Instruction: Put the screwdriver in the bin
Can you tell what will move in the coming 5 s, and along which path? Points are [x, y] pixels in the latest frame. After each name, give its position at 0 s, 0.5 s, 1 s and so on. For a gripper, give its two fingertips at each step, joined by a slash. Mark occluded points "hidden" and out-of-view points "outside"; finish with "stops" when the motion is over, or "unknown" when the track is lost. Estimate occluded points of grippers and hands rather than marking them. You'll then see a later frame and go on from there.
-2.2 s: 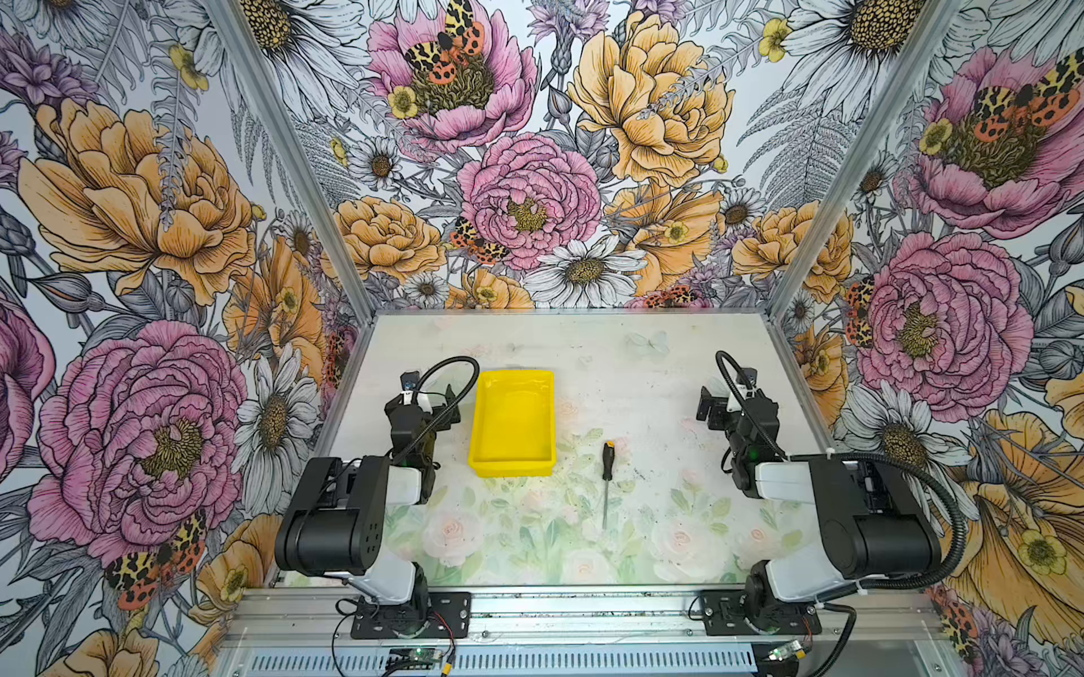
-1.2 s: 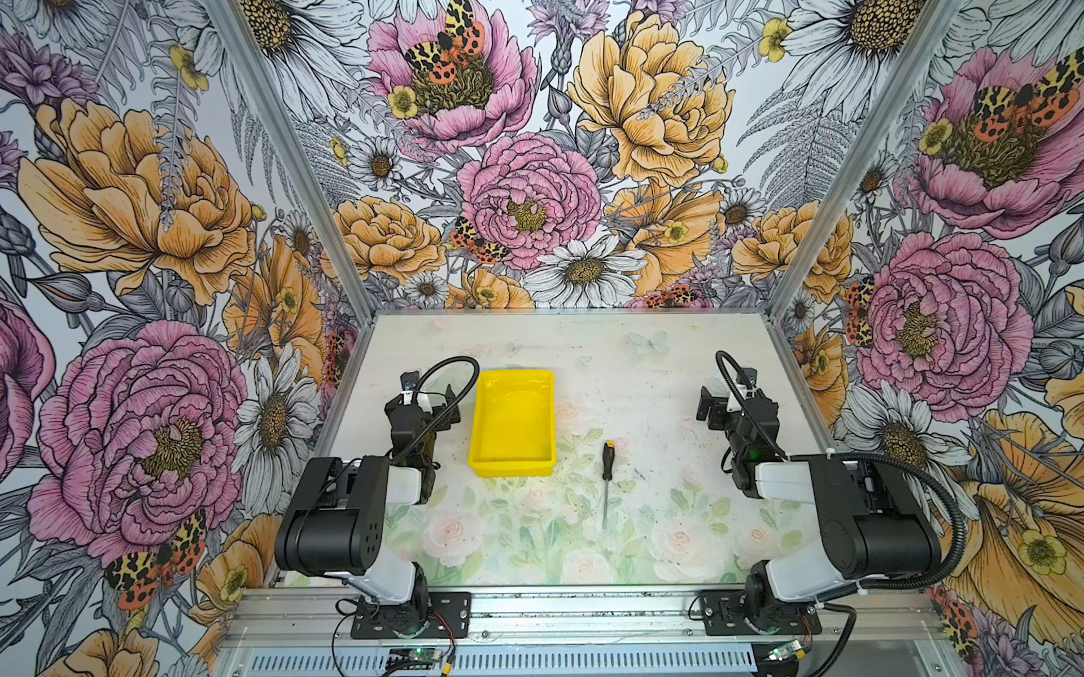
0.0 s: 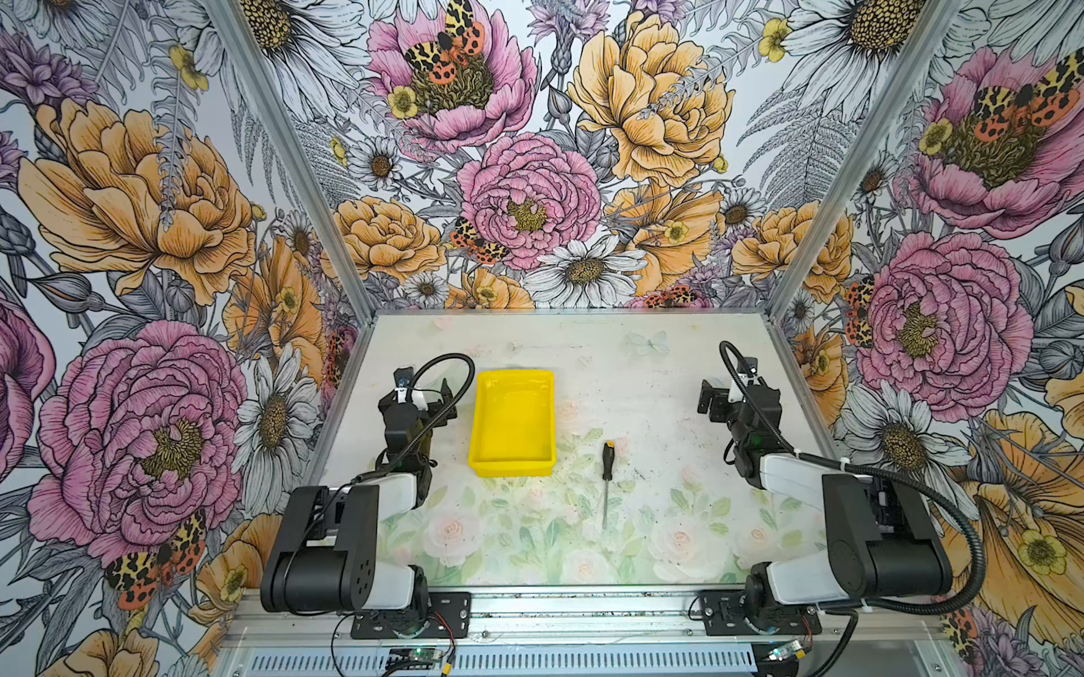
black-handled screwdriver: [606, 479] [606, 479] [606, 479] [606, 479] [606, 478] [608, 478] [612, 469] [589, 436] [557, 403] [531, 392] [524, 413]
left gripper: [445, 383]/[456, 415] [447, 380]/[457, 414] [470, 394]/[473, 429] [476, 402]/[476, 438] [475, 404]/[476, 441] stops
right gripper: [705, 383]/[698, 411] [702, 368]/[692, 396] [656, 394]/[649, 424] [618, 415]/[615, 444] [606, 425]/[606, 454] [603, 433]/[605, 462] [599, 422]/[602, 449] [585, 391]/[586, 418] [557, 362]/[557, 387] [528, 353]/[529, 376] [518, 372]/[520, 394]

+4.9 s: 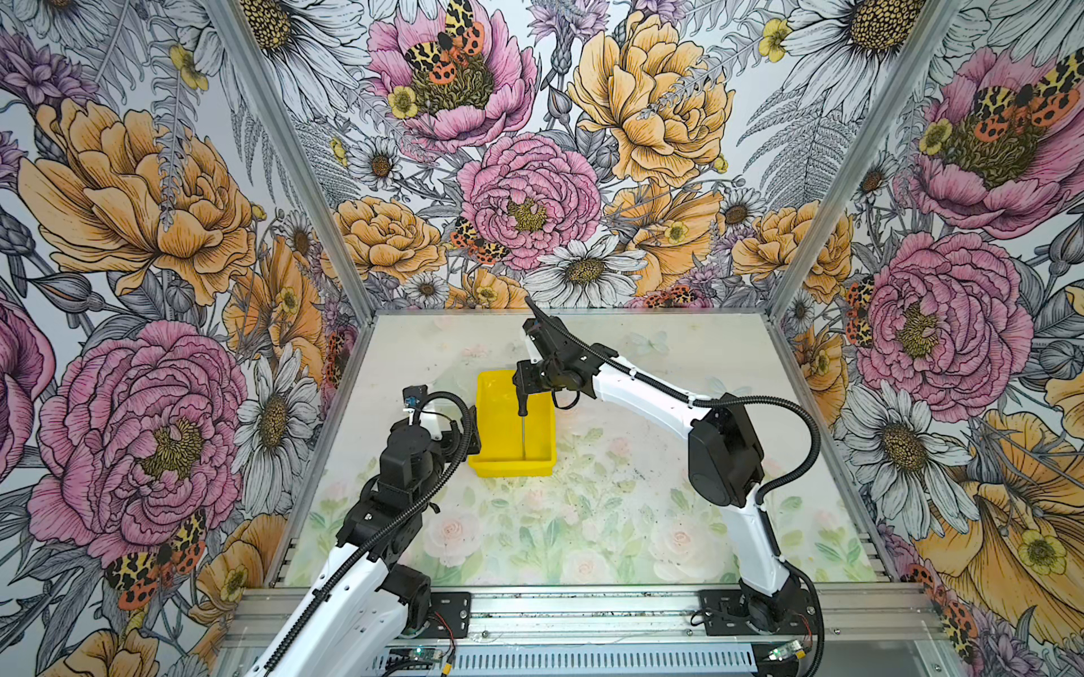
left gripper: [474, 410]/[478, 450] [469, 408]/[474, 449] [469, 411]/[474, 451] [461, 414]/[468, 453] [434, 413]/[449, 444] [433, 410]/[450, 440] [432, 403]/[447, 435] [434, 405]/[447, 434] [437, 397]/[449, 427] [440, 391]/[451, 422] [442, 390]/[454, 422]
right gripper: [518, 369]/[520, 391] [519, 379]/[521, 401] [526, 381]/[528, 405] [571, 376]/[575, 406] [669, 387]/[667, 417] [697, 408]/[694, 437] [691, 415]/[691, 443] [685, 405]/[685, 432] [693, 395]/[691, 421] [700, 388]/[697, 414] [703, 391]/[698, 418]

